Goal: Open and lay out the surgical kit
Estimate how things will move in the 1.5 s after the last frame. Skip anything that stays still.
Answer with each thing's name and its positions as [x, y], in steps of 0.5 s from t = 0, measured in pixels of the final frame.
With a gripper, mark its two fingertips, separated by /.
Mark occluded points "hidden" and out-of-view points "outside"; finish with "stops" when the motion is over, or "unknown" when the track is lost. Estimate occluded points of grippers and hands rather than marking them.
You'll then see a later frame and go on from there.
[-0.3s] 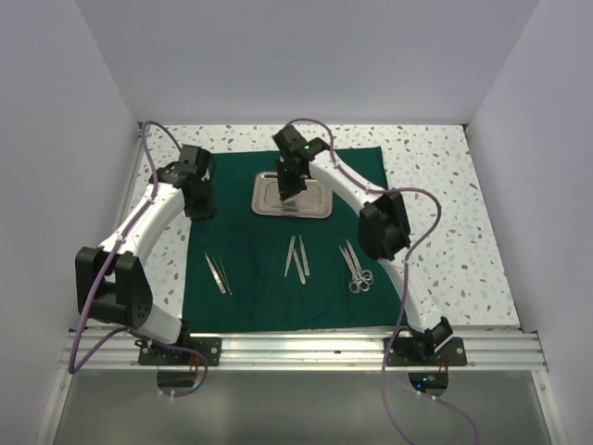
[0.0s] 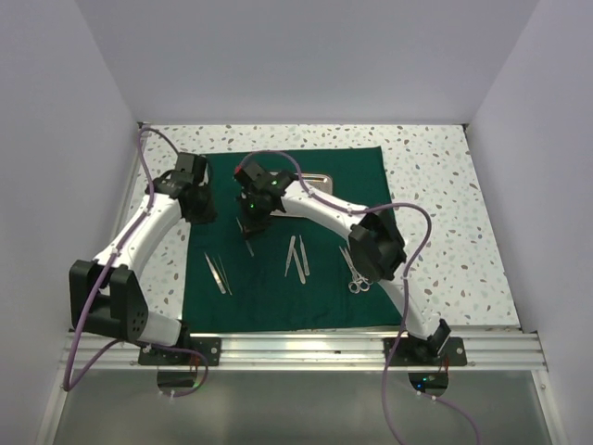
steel tweezers: [245, 237] [233, 256] [224, 277] [228, 279]
robot's right gripper: [246, 236]/[247, 236] [236, 261]/[236, 261] [221, 277]/[234, 274] [236, 258]/[254, 252]

